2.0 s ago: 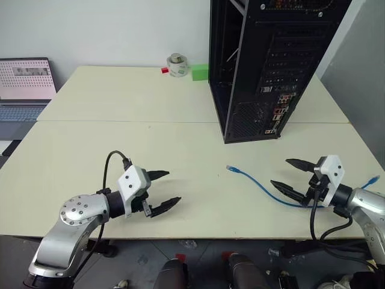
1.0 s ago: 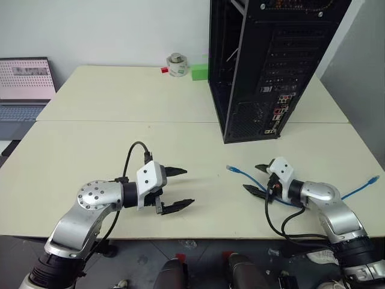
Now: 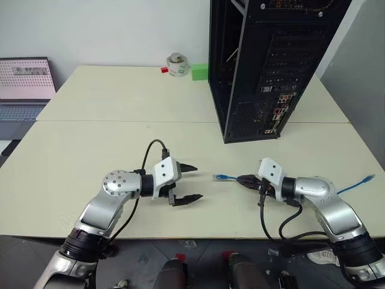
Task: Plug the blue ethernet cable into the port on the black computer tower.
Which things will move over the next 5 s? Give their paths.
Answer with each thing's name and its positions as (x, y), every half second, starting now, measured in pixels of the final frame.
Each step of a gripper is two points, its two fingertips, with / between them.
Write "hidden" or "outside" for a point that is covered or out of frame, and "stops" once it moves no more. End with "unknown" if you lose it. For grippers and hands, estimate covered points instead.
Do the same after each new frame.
blue ethernet cable: (295, 191) (281, 193) (281, 193) (280, 194) (280, 195) (281, 195) (281, 194) (280, 194) (280, 194) (289, 194) (302, 184)
left gripper: (198, 169)/(203, 196) (202, 172)/(205, 196) (204, 182)/(204, 193) (205, 183)/(204, 189) (207, 179)/(207, 185) (210, 175)/(208, 182) (211, 172)/(209, 178) (211, 174)/(209, 179) (211, 173)/(210, 178) (203, 162)/(207, 184) (215, 147)/(224, 167)
right gripper: (236, 177)/(236, 180) (225, 181)/(225, 184) (225, 183)/(225, 186) (225, 182)/(224, 188) (228, 176)/(226, 198) (221, 173)/(216, 191) (217, 171)/(212, 183) (214, 174)/(213, 178) (214, 173)/(213, 177) (232, 158)/(232, 161) (255, 136)/(255, 139)

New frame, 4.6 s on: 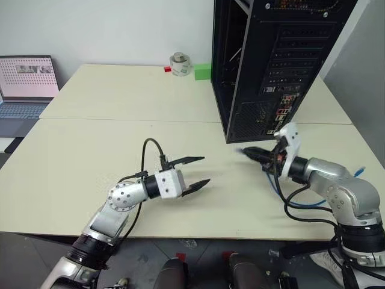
blue ethernet cable: (295, 190) (304, 183) (312, 175) (314, 174) (314, 174) (313, 175) (312, 175) (311, 174) (311, 174) stops
left gripper: (205, 158)/(211, 179) (218, 144)/(227, 164) (231, 131)/(243, 149) (233, 127)/(247, 145) (233, 127)/(248, 144) stops
right gripper: (242, 149)/(242, 152) (258, 132)/(258, 136) (275, 115)/(274, 119) (280, 113)/(279, 116) (280, 113)/(279, 117) (280, 114)/(279, 117) (280, 113)/(279, 117) (280, 113)/(279, 116) stops

